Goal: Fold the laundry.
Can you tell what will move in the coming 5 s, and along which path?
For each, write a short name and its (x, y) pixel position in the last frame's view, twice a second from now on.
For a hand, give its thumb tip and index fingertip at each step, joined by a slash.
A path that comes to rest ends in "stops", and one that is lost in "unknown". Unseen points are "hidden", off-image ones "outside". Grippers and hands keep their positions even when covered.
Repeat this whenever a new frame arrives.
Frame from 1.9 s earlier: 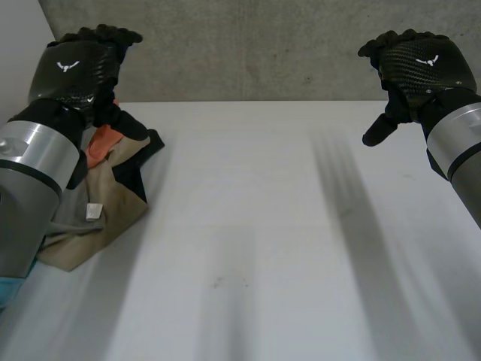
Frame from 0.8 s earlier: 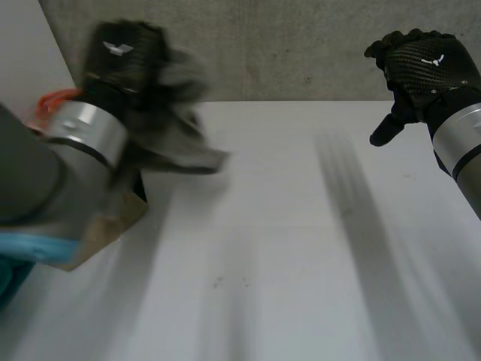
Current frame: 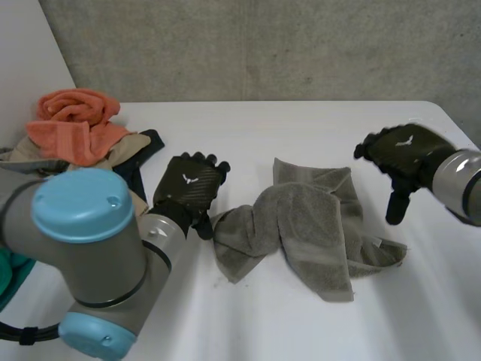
gray towel: (304, 226) (304, 226) (303, 226) (283, 235) (257, 222) (249, 201) (253, 108) (271, 141) (287, 203) (286, 200) (280, 207)
left robot hand: (207, 236)/(226, 167) (219, 235)/(234, 182) (222, 232)/(235, 198) (210, 156)/(219, 128) (199, 92)/(211, 61) (198, 55)/(211, 21) (172, 28)/(182, 3) (183, 133)/(195, 105) (198, 190)/(214, 159) (193, 183)/(210, 152) (163, 200)/(177, 174)
right robot hand: (393, 220)/(357, 155) (370, 239)/(335, 179) (354, 244)/(321, 194) (323, 295)/(297, 262) (363, 239)/(323, 181) (311, 233)/(291, 193) (317, 135)/(312, 110) (356, 199)/(334, 158) (377, 229)/(348, 177) (345, 218)/(328, 187) (401, 225)/(374, 199)

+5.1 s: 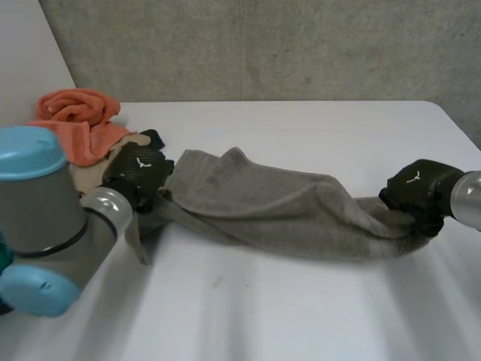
gray towel: (278, 208) (289, 38) (288, 175) (298, 189) (297, 188) (292, 186) (274, 188) (278, 194) (294, 183) (293, 15) (278, 184)
left robot hand: (156, 205)/(168, 180) (132, 0)/(139, 0) (185, 179)/(200, 150) (189, 195)/(205, 165) (185, 194)/(202, 163) (180, 203)/(197, 173) (164, 238)/(179, 213) (156, 247)/(171, 219) (141, 189)/(162, 164) (126, 14)/(137, 0) (166, 228)/(183, 203)
right robot hand: (417, 228)/(387, 202) (467, 15)/(458, 6) (412, 199)/(395, 170) (415, 221)/(385, 170) (389, 236)/(367, 202) (399, 213)/(384, 191) (440, 179)/(428, 156) (457, 187)/(443, 164) (464, 190)/(440, 169) (472, 19)/(461, 9) (408, 216)/(392, 193)

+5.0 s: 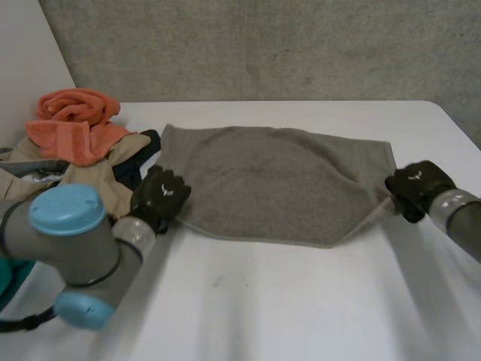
gray towel: (278, 184) (298, 220) (306, 133) (304, 98) (295, 175) (290, 197) (294, 215) (305, 225) (311, 220) (311, 217) (311, 216)
left robot hand: (166, 228)/(183, 203) (159, 239)/(178, 214) (174, 128)/(185, 101) (162, 131)/(180, 102) (162, 222)/(180, 193) (146, 256)/(161, 221) (126, 289)/(151, 257) (142, 225)/(162, 197) (177, 179)/(196, 137) (182, 182)/(202, 134) (179, 194)/(201, 145)
right robot hand: (408, 216)/(392, 193) (459, 239)/(438, 212) (442, 132)/(433, 108) (453, 129)/(444, 101) (456, 192)/(447, 167) (458, 212)/(447, 186) (465, 241)/(447, 217) (472, 218)/(456, 194) (467, 203)/(451, 157) (449, 188)/(436, 136) (427, 173)/(419, 119)

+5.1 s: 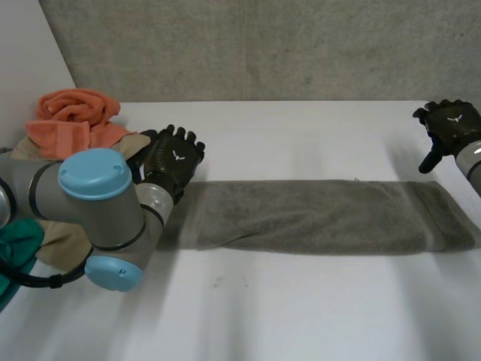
gray towel: (310, 216) (321, 217) (332, 218) (316, 219) (292, 219) (284, 225) (255, 229) (252, 233) (256, 231) (285, 212) (319, 188)
left robot hand: (178, 197)/(201, 147) (171, 200)/(196, 145) (164, 203)/(192, 143) (187, 207)/(214, 147) (216, 212)/(243, 152) (184, 205)/(210, 138) (200, 185)/(215, 111) (230, 247)/(238, 179) (229, 251)/(242, 185) (230, 236)/(252, 167) (233, 221)/(265, 148)
right robot hand: (423, 170)/(416, 115) (436, 166)/(423, 124) (448, 162)/(430, 132) (415, 197)/(397, 163) (371, 241)/(354, 200) (340, 220)/(325, 180) (293, 210)/(273, 144) (283, 238)/(262, 181) (288, 243)/(269, 185) (315, 220)/(304, 170) (347, 193)/(344, 153)

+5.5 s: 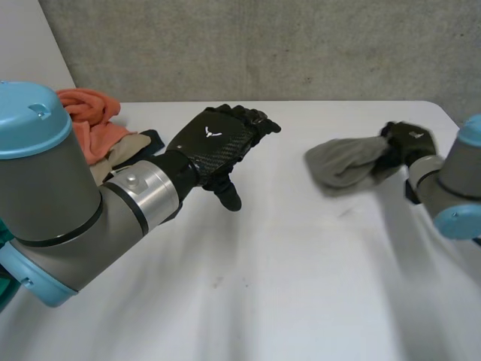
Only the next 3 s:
gray towel: (353, 164) (410, 154) (445, 154) stops
orange towel: (77, 126) (77, 126) (77, 126) (77, 126) (78, 125) (82, 121) (94, 123)
left robot hand: (235, 207)/(278, 129) (232, 208)/(273, 132) (228, 204)/(267, 127) (218, 192)/(255, 113) (92, 150)/(102, 92) (70, 142)/(78, 114) (112, 72)/(123, 19)
right robot hand: (380, 165)/(385, 137) (437, 163)/(441, 138) (475, 167)/(478, 132) outside (369, 141)/(344, 71) (347, 229)/(317, 168) (358, 227)/(331, 165)

